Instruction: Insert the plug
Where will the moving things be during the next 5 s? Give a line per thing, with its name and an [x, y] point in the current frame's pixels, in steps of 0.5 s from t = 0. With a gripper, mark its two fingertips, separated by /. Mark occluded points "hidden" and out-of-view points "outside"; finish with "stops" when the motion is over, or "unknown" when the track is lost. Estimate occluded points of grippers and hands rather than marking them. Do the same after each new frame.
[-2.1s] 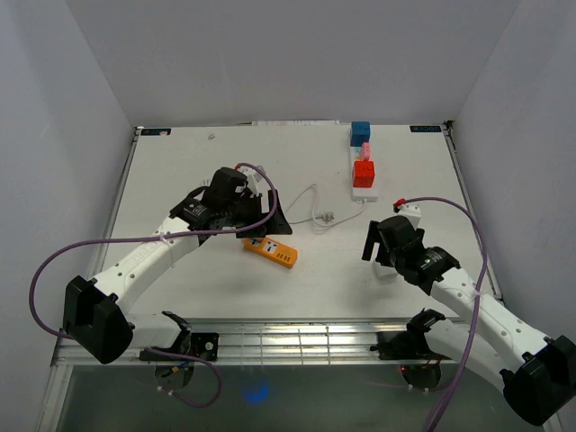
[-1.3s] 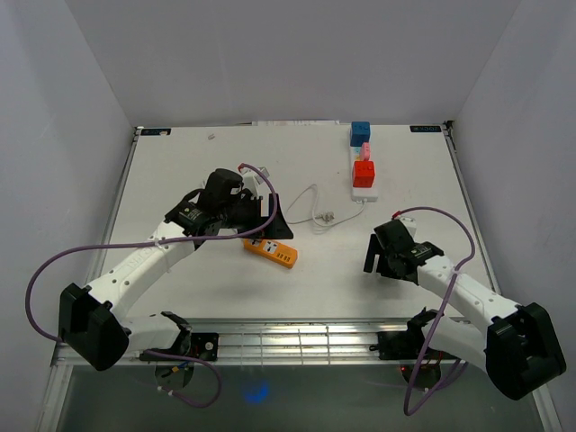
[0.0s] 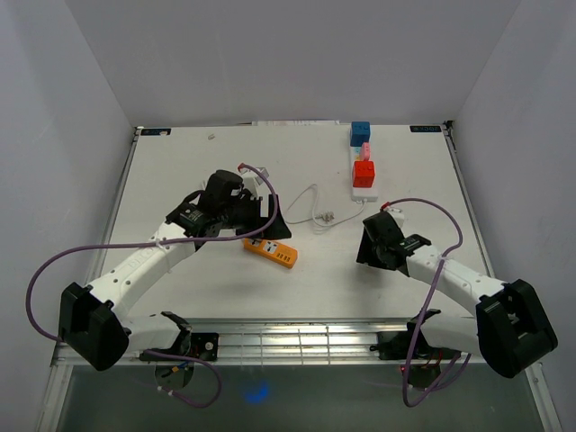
white charger plug: hidden [351, 233] [341, 214] [342, 216] [341, 217] [341, 217] [325, 214] hidden hidden [273, 234] [272, 235]
robot's left gripper: [267, 232]/[290, 234] [285, 235]/[306, 242] [311, 226]/[335, 234] [326, 215]/[349, 225] [334, 211]/[350, 219] [338, 213]/[346, 217] [317, 215]/[327, 218] [277, 222]/[288, 225] [274, 227]/[283, 233] stops
robot's right gripper: [361, 257]/[379, 261] [344, 225]/[359, 234] [341, 203]/[348, 218] [343, 203]/[348, 219] [338, 207]/[343, 223] [338, 201]/[345, 225] [353, 200]/[362, 221] [345, 208]/[367, 221] [330, 212]/[355, 216] [326, 222]/[350, 222] [327, 225]/[350, 225]

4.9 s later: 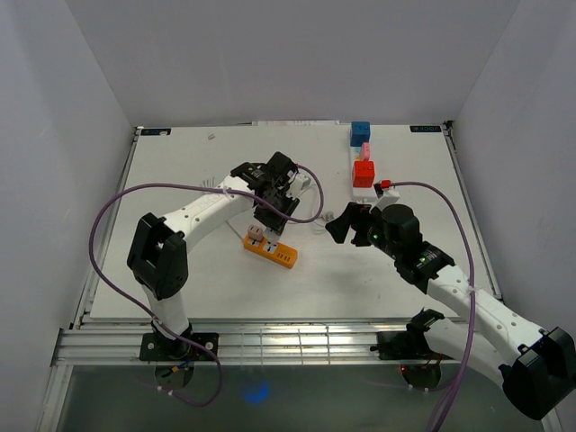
robot's left gripper: [272, 227]/[280, 233] [271, 229]/[279, 234] [270, 230]/[279, 236] [270, 232]/[278, 237] [272, 232]/[280, 237] [273, 231]/[281, 236] [273, 220]/[286, 228] [270, 210]/[289, 220] [242, 200]/[264, 202] [226, 207]/[248, 201] [199, 207]/[220, 196]
robot's right gripper: [327, 225]/[350, 225] [327, 227]/[351, 227] [327, 228]/[351, 228] [327, 228]/[351, 228] [327, 234]/[351, 233] [323, 236]/[347, 234] [323, 236]/[346, 234] [322, 236]/[346, 234] [315, 240]/[335, 236] [288, 235]/[300, 231] [268, 223]/[274, 221]

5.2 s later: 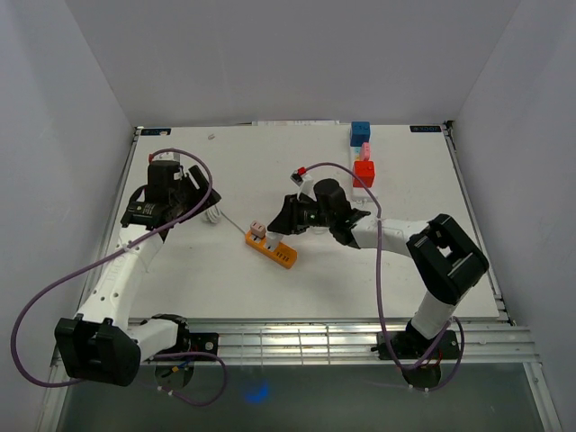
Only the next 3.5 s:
white charger plug: [274, 238] [275, 236] [275, 234] [269, 230] [257, 222] [251, 218] stops
orange power strip: [271, 249] [271, 249] [271, 249] [266, 246] [255, 237] [249, 233] stops
pale pink adapter: [257, 229] [257, 229] [257, 229] [253, 226] [241, 219] [235, 215] stops
bundled white cord: [210, 201] [210, 201] [210, 201] [207, 198] [199, 191] [195, 188] stops
robot's left gripper: [199, 208]/[219, 196] [201, 206]/[221, 193] [192, 202]/[212, 189] [176, 198]/[197, 185] [175, 201]/[197, 187] [188, 209]/[213, 199] [192, 218]/[216, 211] [192, 217]/[215, 210]
robot's right gripper: [268, 227]/[272, 226] [264, 223]/[270, 221] [290, 238]/[298, 233] [303, 274]/[311, 269] [269, 240]/[277, 235] [298, 232]/[321, 216] [343, 222]/[372, 213] [354, 221]/[384, 215]

